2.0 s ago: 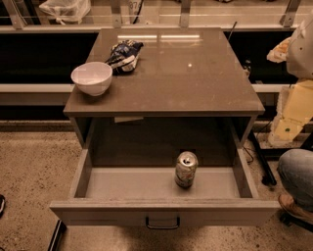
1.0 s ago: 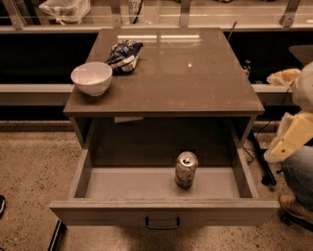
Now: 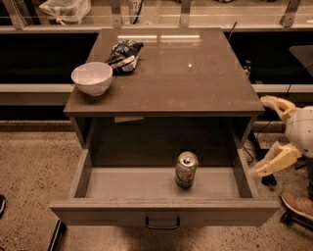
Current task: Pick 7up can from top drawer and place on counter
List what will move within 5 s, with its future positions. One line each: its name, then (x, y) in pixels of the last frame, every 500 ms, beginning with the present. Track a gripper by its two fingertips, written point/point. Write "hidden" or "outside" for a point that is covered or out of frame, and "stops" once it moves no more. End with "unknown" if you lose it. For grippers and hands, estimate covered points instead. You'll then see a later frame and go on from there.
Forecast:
7up can: (186, 170) (186, 170) (186, 170) (186, 170) (186, 170) (186, 170) (186, 170) (186, 170) (186, 170) (190, 166) (198, 150)
robot gripper with yellow fingers: (250, 173)/(262, 100) (233, 179)/(250, 114) (216, 184)/(236, 123) (203, 189)/(224, 129) (197, 194)/(214, 133) (189, 193)/(205, 135) (181, 190)/(200, 137) (176, 182)/(188, 142) (173, 175)/(179, 149) (177, 168)/(181, 147) (185, 153)/(188, 132)

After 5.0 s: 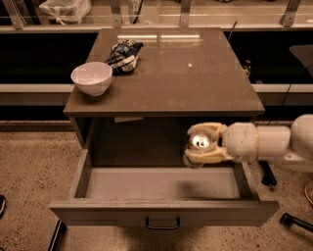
7up can: (198, 150) (201, 123) (205, 96) (205, 75) (200, 66) (199, 67) (199, 68) (194, 70) (192, 72) stops
robot gripper with yellow fingers: (185, 153)/(188, 132) (189, 123)/(191, 103) (193, 93)/(193, 74) (194, 69)/(193, 52) (186, 56)/(188, 45) (185, 57)/(189, 46) (185, 58)/(189, 47) (181, 60)/(186, 49) (179, 61)/(185, 51) stops

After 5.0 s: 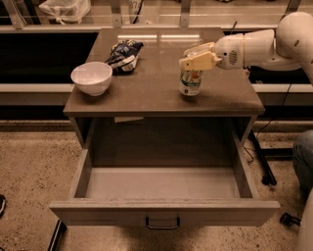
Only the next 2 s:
robot gripper with yellow fingers: (179, 63)/(184, 53) (179, 64)/(184, 54) (177, 64)/(183, 54) (185, 69)/(197, 39) (196, 66)/(204, 26)

